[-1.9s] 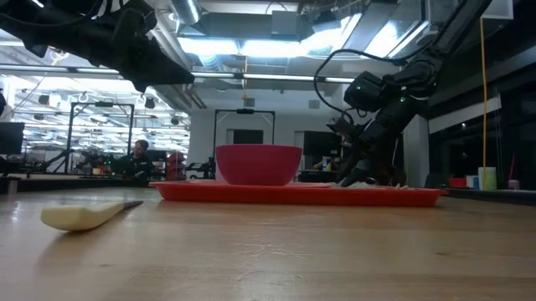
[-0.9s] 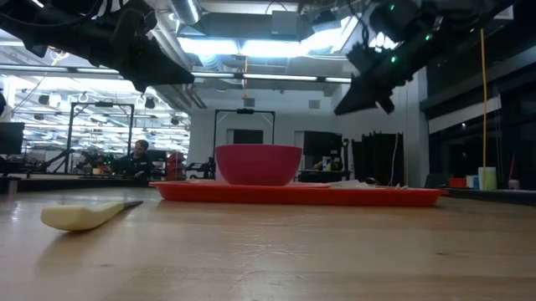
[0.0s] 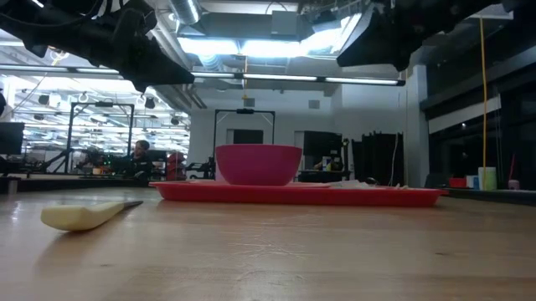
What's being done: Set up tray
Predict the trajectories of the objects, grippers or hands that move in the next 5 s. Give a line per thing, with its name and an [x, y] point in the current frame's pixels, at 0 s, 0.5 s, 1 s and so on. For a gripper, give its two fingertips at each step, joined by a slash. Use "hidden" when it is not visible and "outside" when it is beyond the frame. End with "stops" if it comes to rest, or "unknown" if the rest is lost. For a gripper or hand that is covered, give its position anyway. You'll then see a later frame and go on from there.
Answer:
knife with cream handle: [94, 214] [94, 214] [94, 214] [94, 214] [94, 214] [94, 214] [94, 214] [93, 214] [101, 214] [122, 212] [131, 176]
robot's left gripper: [193, 80]/[193, 80] [193, 79]/[193, 79] [178, 73]/[178, 73] [130, 116]/[129, 116] [124, 126]/[121, 126] [157, 110]/[127, 118] [146, 137]/[104, 144] [132, 206]/[85, 216] [114, 215]/[80, 218] [108, 216]/[99, 216] [115, 184]/[109, 184]
robot's right gripper: [337, 62]/[338, 63] [320, 101]/[320, 101] [301, 94]/[301, 94] [300, 88]/[300, 88] [301, 83]/[302, 85] [301, 84]/[302, 85] [301, 84]/[302, 85] [301, 84]/[302, 85] [301, 84]/[302, 85] [301, 84]/[302, 85] [301, 90]/[302, 90]

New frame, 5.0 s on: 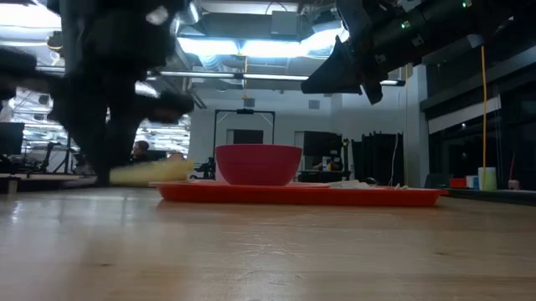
knife with cream handle: [131, 176] [171, 153] [190, 154] [212, 146] [239, 125] stops
robot's left gripper: [115, 184]/[109, 184] [157, 157]/[154, 158] [190, 144]/[188, 144] [203, 143]/[201, 144] [218, 126]/[216, 126] [219, 125]/[217, 126] [219, 125]/[218, 126] [220, 124]/[218, 125] [223, 121]/[222, 122] stops
robot's right gripper: [301, 90]/[302, 90] [299, 100]/[300, 101] [298, 95]/[298, 96] [288, 76]/[288, 76] [293, 86]/[293, 86] [299, 72]/[299, 72] [301, 71]/[301, 72] [300, 69]/[300, 69] [293, 65]/[294, 65] [275, 77]/[277, 76] [245, 109]/[250, 104]

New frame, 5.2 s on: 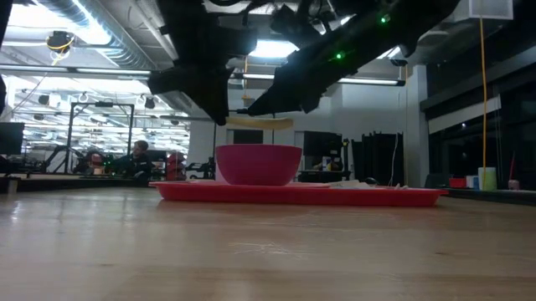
knife with cream handle: [237, 121] [234, 119] [247, 105] [244, 106] [241, 107] [240, 107] [240, 108] [240, 108] [240, 108] [240, 109] [245, 108]
robot's left gripper: [224, 121]/[222, 122] [224, 118]/[223, 119] [236, 105]/[235, 106] [233, 107]/[232, 108] [231, 108]/[230, 109] [231, 108]/[230, 109] [230, 109]/[229, 110] [230, 109]/[229, 110] [231, 108]/[228, 110] [232, 105]/[227, 110] [220, 76]/[213, 79]
robot's right gripper: [248, 113]/[253, 107] [248, 114]/[254, 109] [255, 122]/[260, 115] [255, 120]/[260, 113] [250, 113]/[256, 105] [251, 111]/[257, 104] [252, 113]/[257, 109] [255, 116]/[259, 112] [256, 115]/[258, 112] stops

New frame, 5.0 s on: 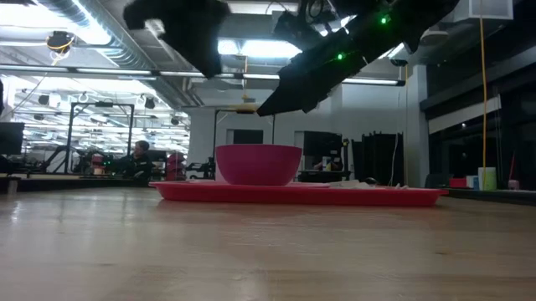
knife with cream handle: [245, 108] [264, 95] [290, 86] [325, 85] [361, 84] [377, 111] [387, 129] [387, 148] [381, 159] [379, 168] [380, 175]
robot's left gripper: [220, 76]/[213, 79] [194, 49]/[194, 49] [180, 42]/[180, 42] [179, 46]/[179, 46] stops
robot's right gripper: [258, 113]/[262, 110] [274, 86]/[277, 85] [306, 94]/[311, 93] [347, 114]/[353, 113] [370, 84]/[375, 85] [387, 113]/[393, 116] [383, 132]/[390, 135] [388, 156]/[396, 157] [386, 167]/[395, 168] [381, 164]/[390, 166] [378, 182]/[387, 183]

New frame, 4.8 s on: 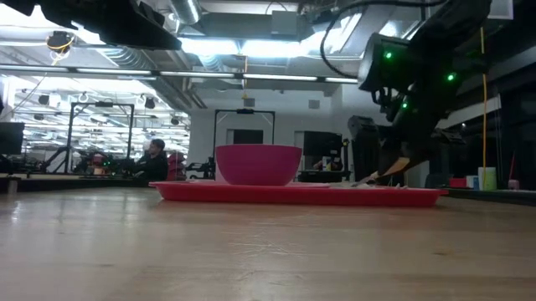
knife with cream handle: [379, 173] [381, 179] [383, 184] stops
robot's left gripper: [179, 46]/[179, 46] [179, 46]/[179, 46] [179, 46]/[179, 46] [179, 46]/[179, 46] [179, 46]/[179, 46] [180, 44]/[180, 44] [183, 47]/[183, 47] [158, 45]/[158, 45] [148, 50]/[148, 50] [145, 52]/[145, 52] [149, 69]/[149, 69]
robot's right gripper: [381, 175]/[389, 176] [378, 187]/[387, 188] [378, 188]/[390, 189] [383, 180]/[396, 181] [360, 148]/[371, 150] [350, 94]/[350, 95] [340, 73]/[340, 73] [334, 57]/[334, 57] [346, 13]/[346, 14] [390, 6]/[390, 7] [406, 37]/[405, 38]

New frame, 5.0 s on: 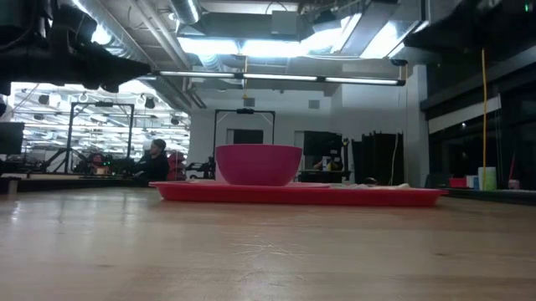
robot's left gripper: [149, 69]/[149, 69] [151, 82]/[151, 82] [151, 86]/[151, 86] stops
robot's right gripper: [406, 37]/[405, 38] [416, 77]/[416, 77] [425, 63]/[424, 64] stops

